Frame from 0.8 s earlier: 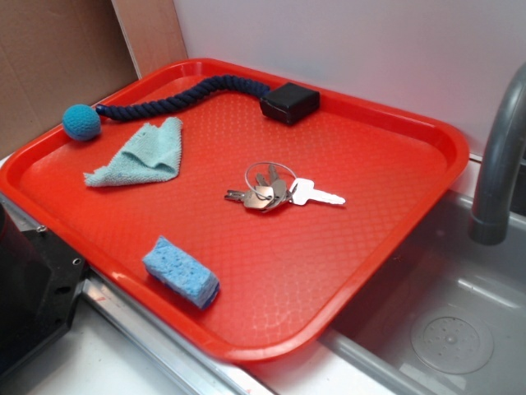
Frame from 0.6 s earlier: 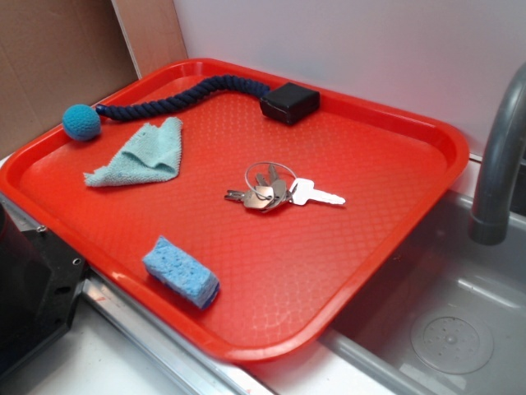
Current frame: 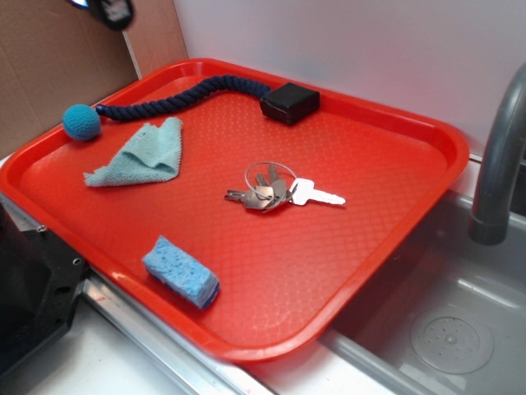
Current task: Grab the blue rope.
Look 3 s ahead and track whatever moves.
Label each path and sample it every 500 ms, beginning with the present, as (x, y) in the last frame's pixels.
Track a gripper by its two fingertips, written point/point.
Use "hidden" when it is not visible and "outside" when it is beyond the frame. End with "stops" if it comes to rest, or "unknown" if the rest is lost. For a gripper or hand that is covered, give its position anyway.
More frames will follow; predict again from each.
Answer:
dark blue rope: (183, 98) (183, 98) (183, 98) (183, 98) (182, 104) (170, 99) (136, 66)
blue ball: (81, 123) (81, 123) (81, 123) (81, 123) (81, 123) (76, 126) (59, 136)
robot's right gripper: (85, 9)/(117, 26) (159, 48)/(180, 67) (181, 70)/(198, 90) (189, 95)/(206, 115) (199, 103)/(210, 117) (180, 111)/(186, 120) (114, 23)/(131, 25)

